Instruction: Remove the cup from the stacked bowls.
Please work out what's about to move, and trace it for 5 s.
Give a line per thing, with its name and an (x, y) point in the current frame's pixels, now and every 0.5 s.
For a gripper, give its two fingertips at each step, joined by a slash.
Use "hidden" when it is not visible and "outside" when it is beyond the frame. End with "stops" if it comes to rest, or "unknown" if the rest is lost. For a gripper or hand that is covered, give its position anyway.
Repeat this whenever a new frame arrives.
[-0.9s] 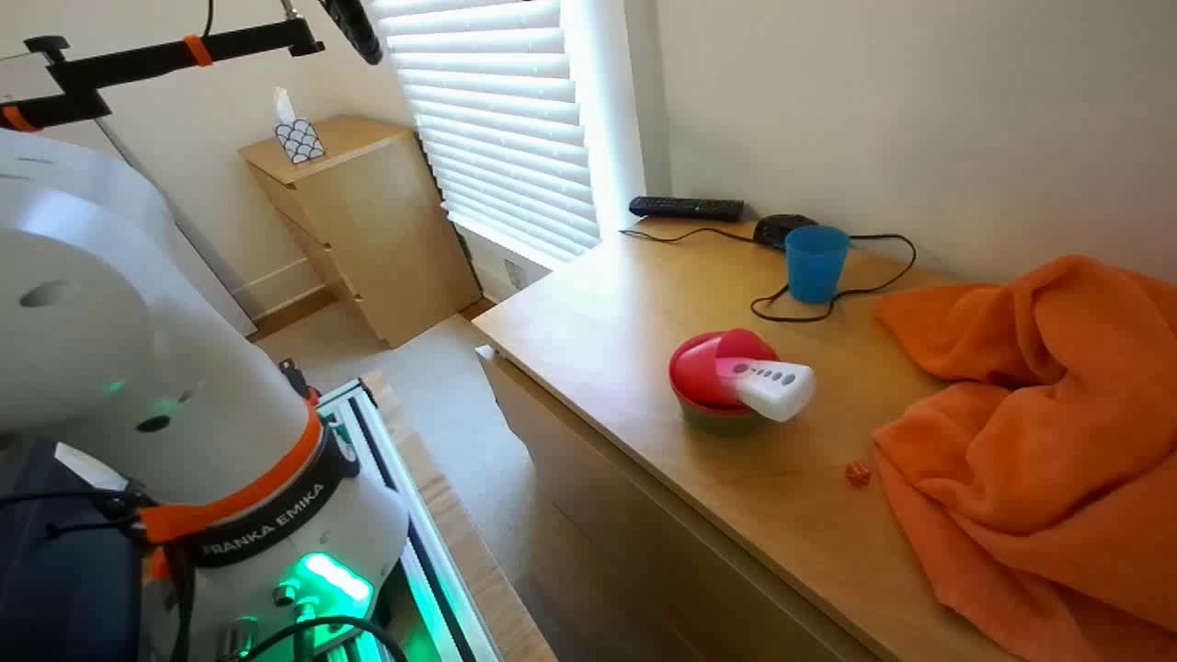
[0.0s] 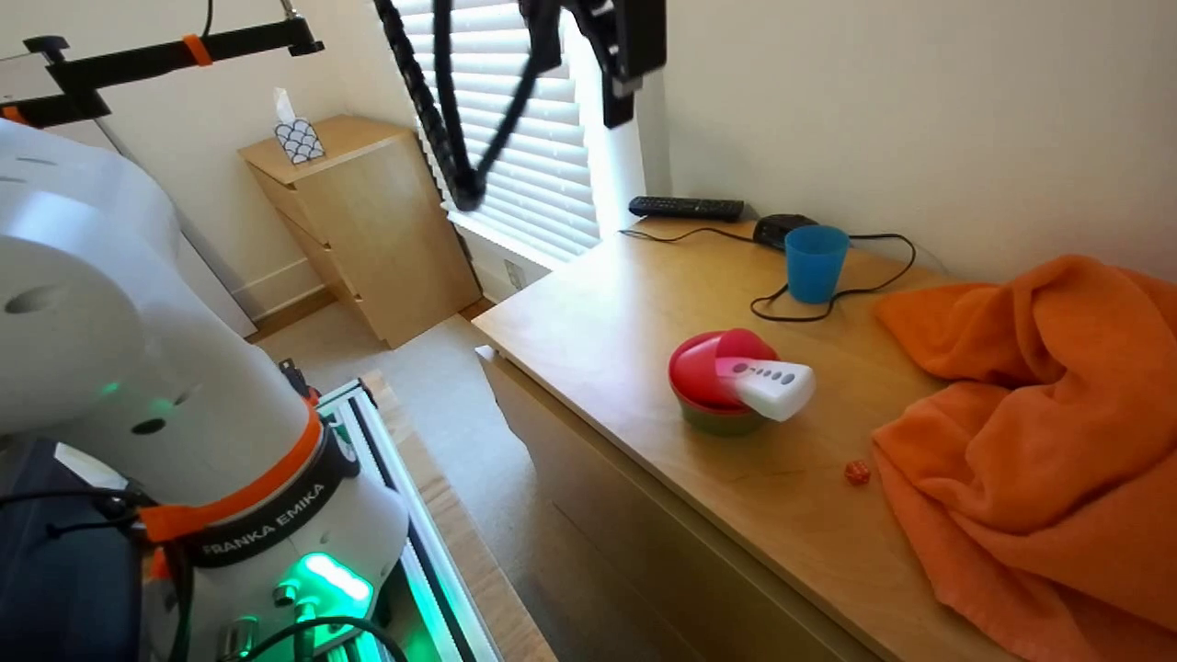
pink measuring cup with white handle: (741, 373) (741, 373) (741, 373) (741, 373) (741, 373) (741, 373) (740, 373) (729, 367) (748, 332) (793, 273) (842, 277)
gripper: (619, 124)/(552, 73) (659, 259)/(610, 179) (686, 275)/(639, 194) (710, 321)/(647, 249) (726, 349)/(664, 285) (727, 349)/(666, 287) (710, 347)/(672, 309) (701, 332)/(697, 328) (707, 318)/(704, 315) (724, 212)/(720, 211) (801, 255)/(797, 254)

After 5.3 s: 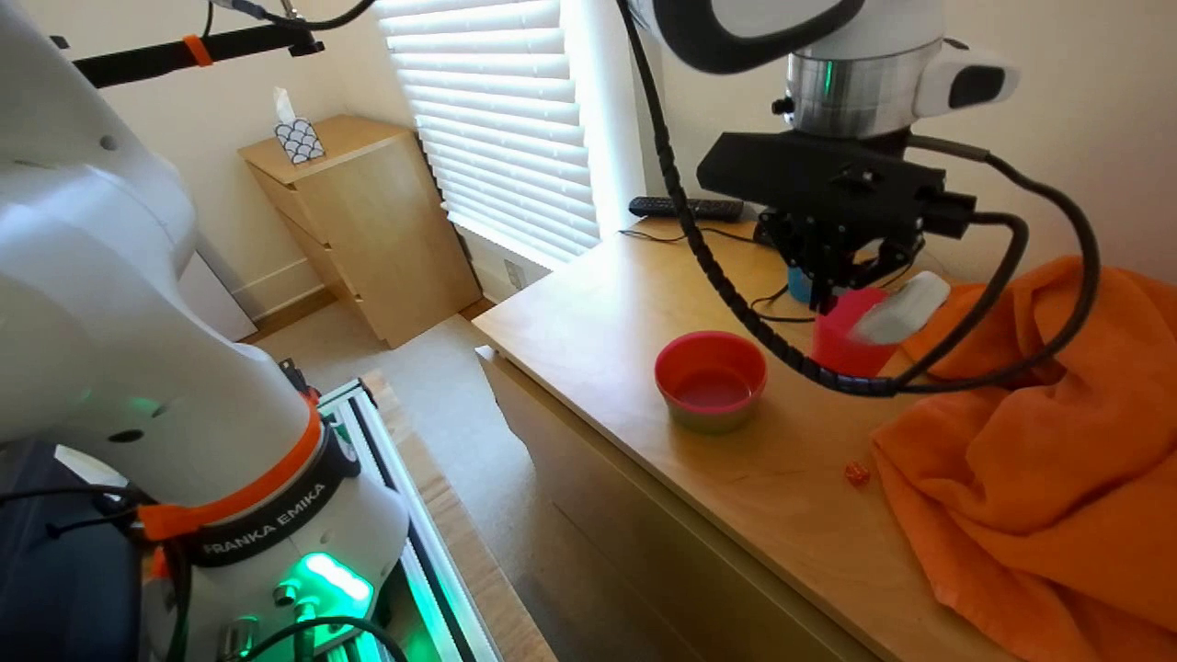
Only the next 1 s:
pink measuring cup with white handle: (870, 329) (908, 360) (892, 349)
gripper: (823, 308)/(819, 306) (862, 337)/(858, 336) (853, 332)/(838, 327)

